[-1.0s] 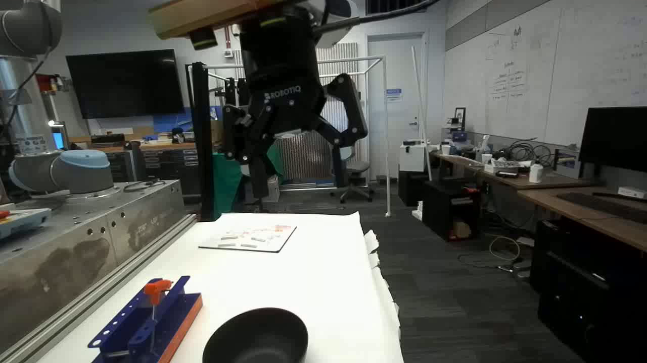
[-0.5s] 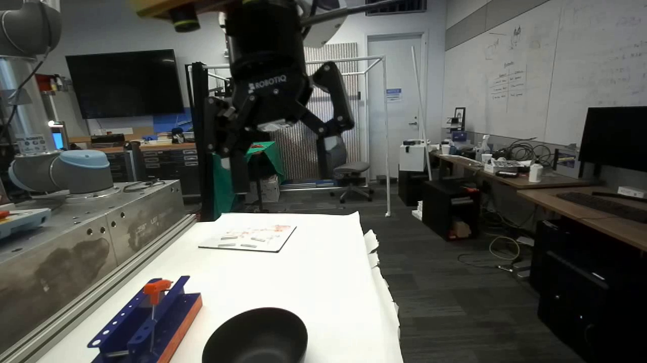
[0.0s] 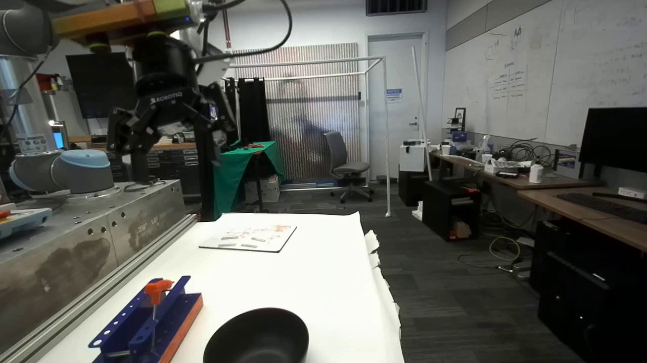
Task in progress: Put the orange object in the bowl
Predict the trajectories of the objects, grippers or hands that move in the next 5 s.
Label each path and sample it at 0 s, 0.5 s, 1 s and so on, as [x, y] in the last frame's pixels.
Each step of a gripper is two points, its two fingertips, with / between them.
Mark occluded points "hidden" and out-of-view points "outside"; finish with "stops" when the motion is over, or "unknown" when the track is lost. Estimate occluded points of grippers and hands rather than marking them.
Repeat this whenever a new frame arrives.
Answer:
orange T-handle hex key: [156, 305] [156, 305] [156, 305] [156, 305] [156, 305] [157, 305] [149, 289] [140, 262] [149, 229] [213, 214] [237, 266]
gripper: [218, 163]/[148, 182] [207, 215]/[151, 231] [191, 257]/[140, 264] [185, 273]/[139, 281] [175, 286]/[144, 291] [164, 289]/[154, 291] [159, 272]/[149, 273] [144, 243]/[134, 245] [150, 207]/[140, 209] [213, 191]/[205, 195] [237, 243]/[228, 247]

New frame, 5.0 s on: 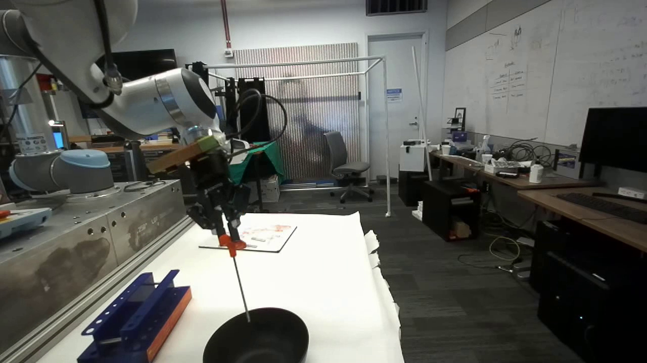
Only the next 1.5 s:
orange T-handle hex key: [237, 266] [242, 299] [249, 309] [257, 320]
gripper: [237, 243]/[228, 247] [245, 276]/[235, 279] [253, 286]/[242, 290] [266, 278]/[233, 284]

